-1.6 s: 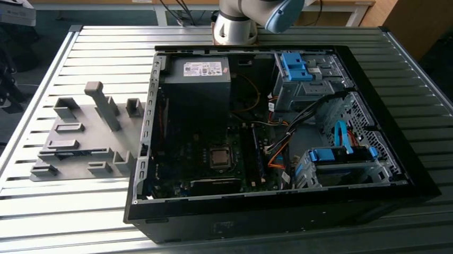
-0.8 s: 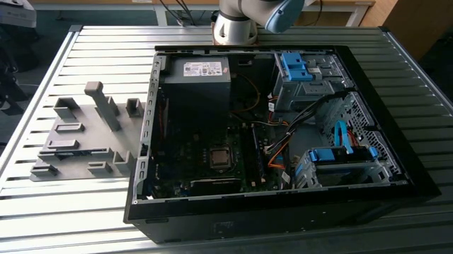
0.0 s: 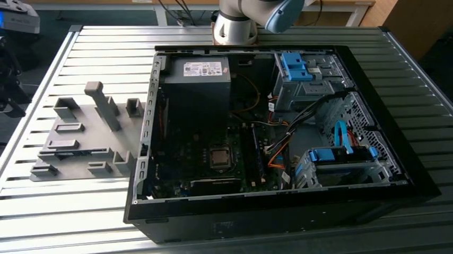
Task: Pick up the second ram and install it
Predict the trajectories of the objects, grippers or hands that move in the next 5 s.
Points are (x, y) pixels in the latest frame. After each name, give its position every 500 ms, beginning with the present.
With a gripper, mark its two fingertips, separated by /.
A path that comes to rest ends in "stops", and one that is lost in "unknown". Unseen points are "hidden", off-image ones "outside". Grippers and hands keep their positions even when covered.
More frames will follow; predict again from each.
gripper: (23, 110)/(18, 123) (25, 113)/(20, 126) (27, 114)/(21, 127) (27, 114)/(21, 127) (28, 111)/(20, 130) (31, 113)/(22, 132) (32, 114)/(23, 133) (32, 114)/(23, 133) (34, 116)/(25, 135) stops

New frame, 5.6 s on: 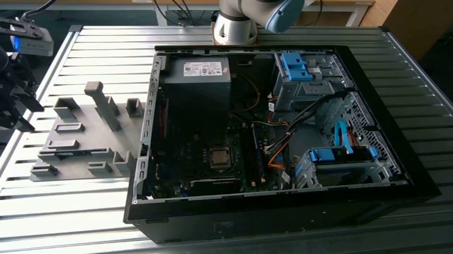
gripper: (36, 118)/(27, 137) (39, 120)/(30, 139) (40, 121)/(32, 140) (40, 121)/(32, 140) (41, 122)/(32, 141) (42, 123)/(34, 142) (44, 125)/(36, 144) (45, 126)/(36, 144) stops

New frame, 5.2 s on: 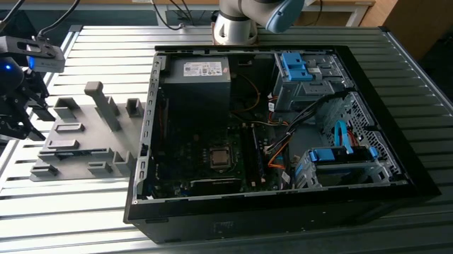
gripper: (48, 127)/(39, 145) (48, 127)/(39, 146) (50, 129)/(42, 148) (52, 132)/(43, 151) (52, 133)/(44, 152) (53, 134)/(44, 152) (53, 134)/(44, 153) (54, 136)/(46, 154) stops

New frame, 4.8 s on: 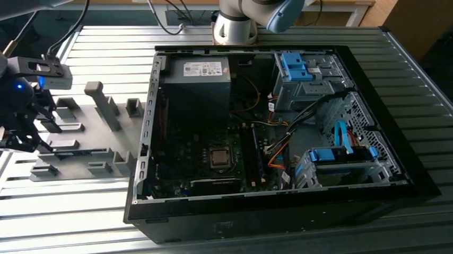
gripper: (55, 138)/(46, 157) (57, 140)/(48, 158) (59, 141)/(51, 160) (59, 142)/(51, 160) (59, 142)/(51, 160) (60, 143)/(53, 161) (61, 143)/(53, 161) (62, 145)/(54, 163) (63, 146)/(56, 163) (64, 149)/(58, 163) (65, 150)/(59, 164)

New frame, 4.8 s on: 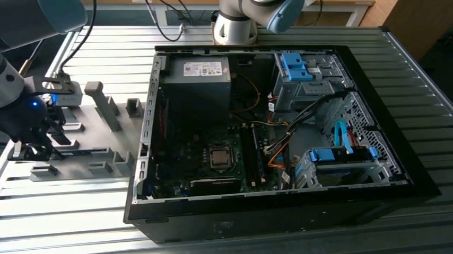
gripper: (64, 149)/(58, 164) (65, 151)/(60, 164) (65, 153)/(61, 163) (67, 153)/(63, 164) (68, 154)/(64, 164) (70, 154)/(66, 165) (70, 156)/(68, 163) stops

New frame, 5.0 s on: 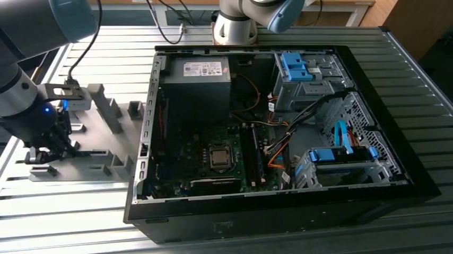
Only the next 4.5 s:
RAM stick: (73, 155) (73, 154) (73, 153) (72, 152) (67, 148) (63, 144) (58, 137) (53, 131) (47, 123) (41, 118)
gripper: (70, 159)/(70, 161) (70, 159)/(70, 161) (70, 159)/(70, 161) (69, 158)/(68, 160) (65, 154)/(64, 156) (59, 149)/(59, 151) (53, 144)/(52, 146) (46, 138)/(46, 140) (39, 131)/(39, 133) (32, 125)/(32, 127)

